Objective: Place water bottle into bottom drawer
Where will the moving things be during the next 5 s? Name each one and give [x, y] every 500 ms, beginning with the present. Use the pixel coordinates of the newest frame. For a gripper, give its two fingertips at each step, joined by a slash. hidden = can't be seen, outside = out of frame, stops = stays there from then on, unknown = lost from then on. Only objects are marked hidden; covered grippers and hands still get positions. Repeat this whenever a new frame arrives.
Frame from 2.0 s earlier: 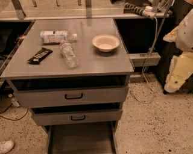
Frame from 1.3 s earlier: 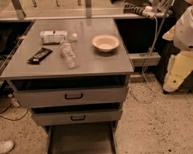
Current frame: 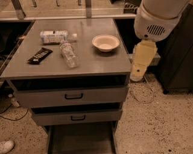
robot gripper with yellow fingers: [135, 79]/[139, 31] [124, 76]/[130, 29] [112, 73]/[122, 27] [101, 72]/[114, 27] [89, 75]/[103, 30] [76, 76]/[93, 32] [68, 71]/[87, 30] [66, 67]/[86, 28] [67, 66]/[87, 28] [58, 67]/[80, 31] [55, 66]/[79, 33]

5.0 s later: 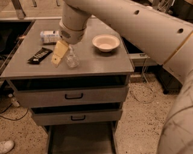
clear plastic water bottle: [69, 54] [69, 54] [69, 54] [69, 54] [69, 54] [70, 51] [71, 50] [71, 50] [71, 50] [75, 56] [80, 62]
robot gripper with yellow fingers: [55, 66]/[79, 33] [54, 63]/[82, 37] [54, 59]/[82, 37] [57, 57]/[85, 39] [60, 59]/[87, 43] [66, 59]/[82, 48] [69, 58]/[80, 50] [69, 57]/[80, 49] [69, 57]/[80, 50] [73, 64]/[84, 56] [77, 71]/[88, 62]

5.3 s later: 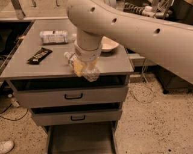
clear plastic water bottle: [82, 66] [87, 74] [91, 81] [94, 89] [95, 96] [96, 106] [98, 128] [99, 145] [99, 148] [99, 151] [99, 152]
robot gripper with yellow fingers: [79, 76]/[91, 66] [83, 84]/[95, 75] [86, 91]/[99, 83] [89, 99]/[102, 91] [88, 106]/[103, 98] [89, 116]/[104, 110] [91, 138]/[105, 133] [92, 153]/[106, 150] [91, 153]/[105, 152] [91, 153]/[104, 153] [90, 153]/[103, 153]

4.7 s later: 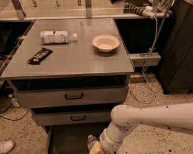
clear plastic water bottle: [99, 151] [99, 153] [97, 153] [94, 153] [92, 153] [90, 153] [87, 153] [86, 153] [84, 152] [83, 150] [82, 149]
robot gripper with yellow fingers: [91, 153]/[104, 153] [90, 153]/[102, 153] [90, 153]/[101, 153] [87, 153]/[98, 153] [85, 153]/[95, 153] [83, 153]/[94, 153] [81, 153]/[91, 153] [80, 153]/[90, 153] [79, 153]/[88, 153] [78, 153]/[87, 151] [77, 153]/[85, 149]

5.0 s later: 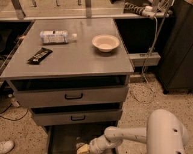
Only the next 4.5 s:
clear plastic water bottle: [82, 149] [82, 147] [81, 146] [80, 145] [80, 144] [80, 145] [80, 146] [80, 146] [80, 146] [82, 146]
robot gripper with yellow fingers: [77, 153]/[85, 149] [76, 151]/[85, 147] [76, 151]/[84, 147] [75, 150]/[83, 146] [74, 149]/[83, 145] [75, 150]/[83, 146] [75, 152]/[84, 146] [74, 152]/[83, 147] [74, 152]/[83, 147] [75, 153]/[87, 145]

